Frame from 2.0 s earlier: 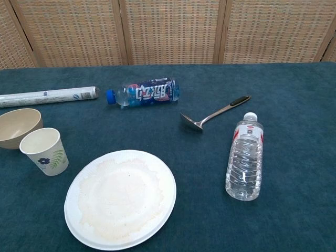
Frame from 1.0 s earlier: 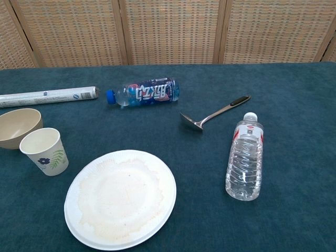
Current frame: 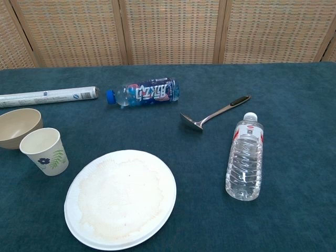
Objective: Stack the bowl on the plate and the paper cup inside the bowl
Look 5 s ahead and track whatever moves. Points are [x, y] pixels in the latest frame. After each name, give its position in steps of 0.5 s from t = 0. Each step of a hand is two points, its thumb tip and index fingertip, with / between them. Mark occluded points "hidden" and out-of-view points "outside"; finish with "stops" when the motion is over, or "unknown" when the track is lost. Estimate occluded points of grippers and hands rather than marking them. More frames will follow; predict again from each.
beige bowl: [16, 129] [16, 129] [16, 129] [16, 129] [4, 128] [0, 102] [19, 85] [47, 103] [65, 155] [82, 173] [98, 177]
silver and black robot hand: outside outside outside outside outside outside outside [25, 132]/[21, 125] [40, 182]/[38, 177] [60, 196]/[59, 193] [77, 199]/[75, 196]

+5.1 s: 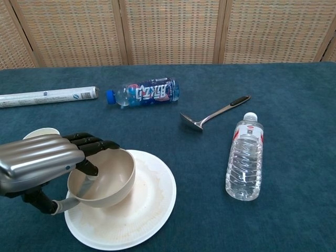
beige bowl: [101, 177] [108, 177] stops
white floral paper cup: [45, 152] [45, 152] [45, 152] [45, 152] [45, 152] [45, 152] [41, 151] [45, 128] [68, 125] [94, 145] [100, 165]
silver and black robot hand: [80, 200]/[79, 196] [82, 197]/[95, 181] [49, 162]/[71, 137] [20, 147]/[40, 124] [7, 160]/[23, 141] [21, 164]/[34, 147] [26, 157]/[24, 153] [29, 139]/[26, 135] [49, 138]/[46, 133] [76, 156]/[74, 153] [83, 175]/[81, 173]

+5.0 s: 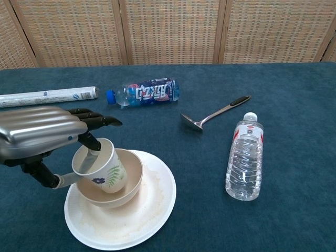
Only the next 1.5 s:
white floral paper cup: [100, 165] [108, 174] stops
silver and black robot hand: [83, 175]/[81, 173] [87, 174]/[107, 156] [35, 130]/[68, 75] outside

